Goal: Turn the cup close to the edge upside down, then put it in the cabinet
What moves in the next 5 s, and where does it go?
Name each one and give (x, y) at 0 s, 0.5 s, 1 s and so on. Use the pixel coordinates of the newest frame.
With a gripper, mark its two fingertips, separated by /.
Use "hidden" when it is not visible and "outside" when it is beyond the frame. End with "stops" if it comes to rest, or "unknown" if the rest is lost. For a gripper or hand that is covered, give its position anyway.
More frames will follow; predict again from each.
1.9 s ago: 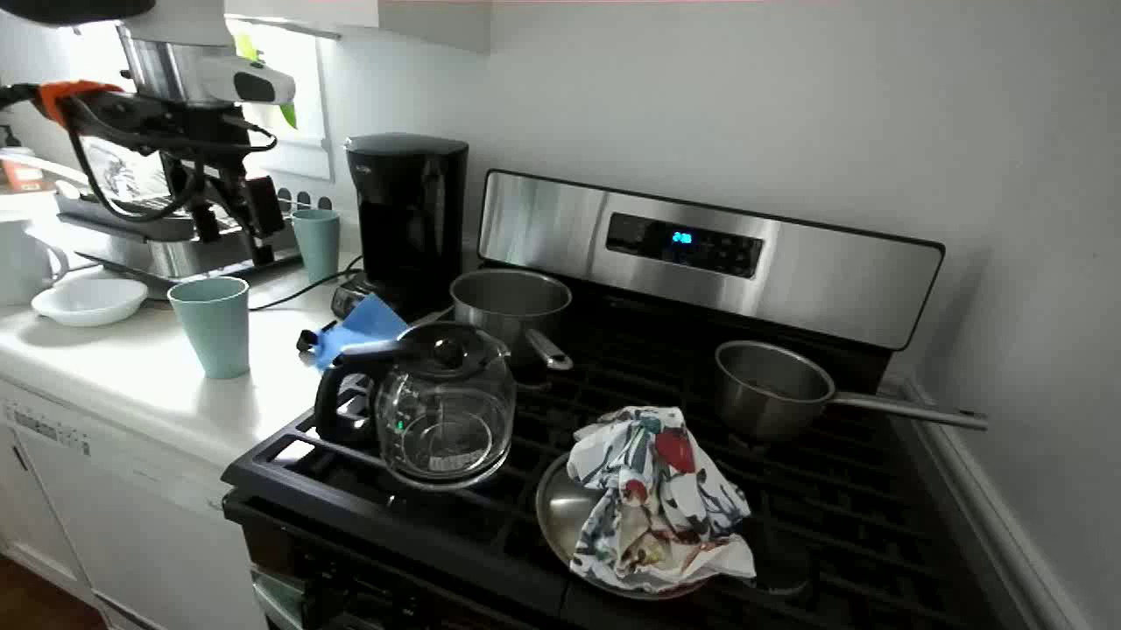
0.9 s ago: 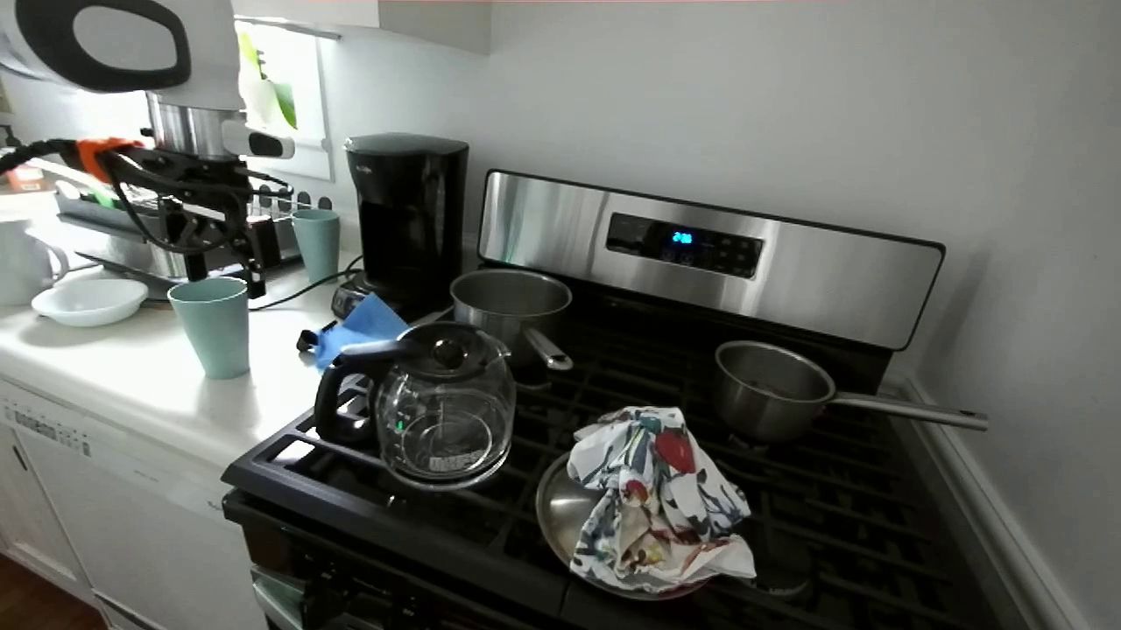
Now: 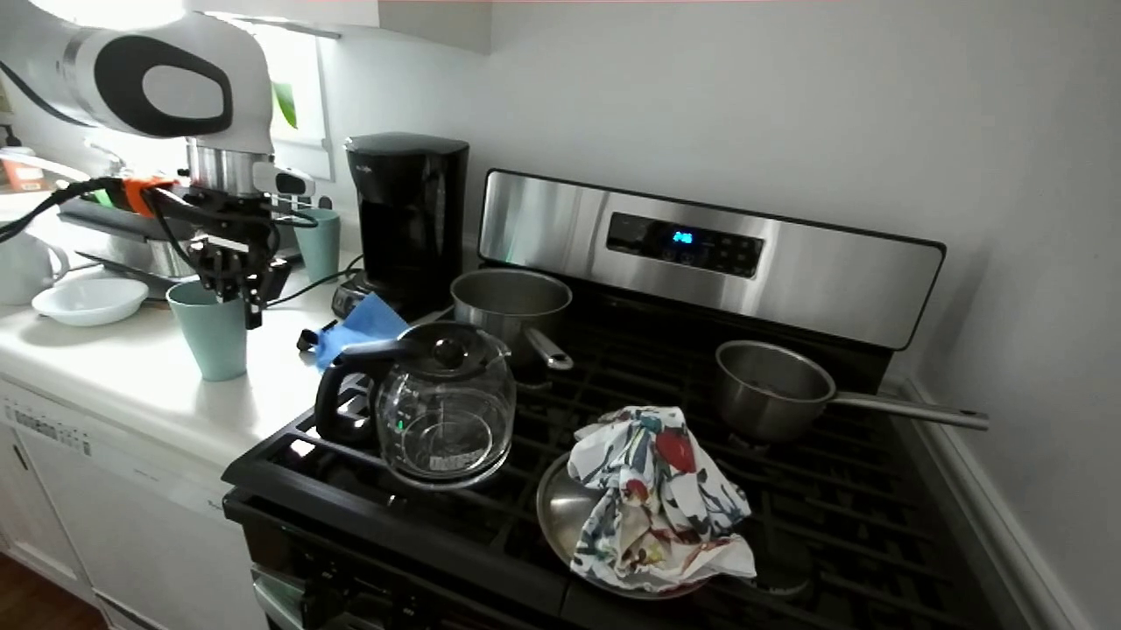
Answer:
teal plastic cup: (212, 329) (237, 332) (237, 332) (252, 328) (268, 330) (270, 334) stops
gripper: (256, 331)/(236, 325) (263, 318)/(260, 318) (257, 309)/(254, 309) (270, 304)/(268, 305) (286, 305)/(275, 312) (299, 301)/(267, 319) (298, 304)/(261, 318) (294, 307)/(266, 304) (287, 306)/(277, 290) (280, 344)/(290, 318) (285, 354)/(303, 322)

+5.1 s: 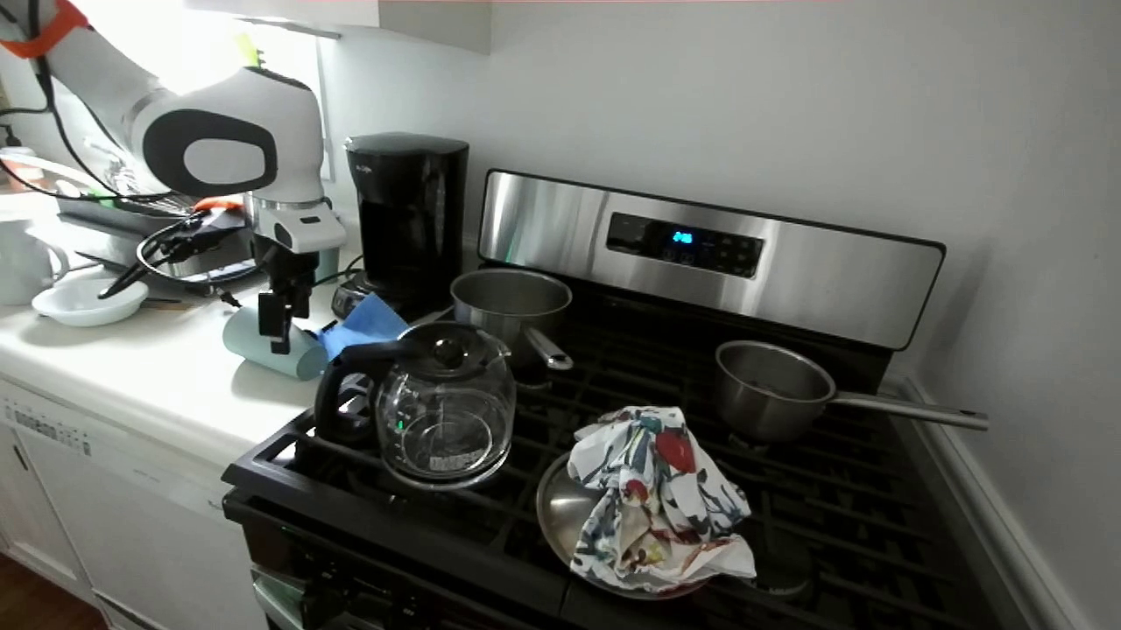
teal plastic cup: (273, 341) (269, 343) (263, 339) (254, 326) (245, 285) (244, 218) (245, 161) (244, 116) (244, 71) hidden hidden
gripper: (283, 355)/(302, 323) (275, 361)/(298, 328) (273, 375)/(295, 343) (278, 363)/(290, 340) (277, 299)/(273, 286) (285, 212)/(271, 213) (284, 126)/(265, 136) (283, 114)/(264, 125) (277, 43)/(261, 66) outside outside

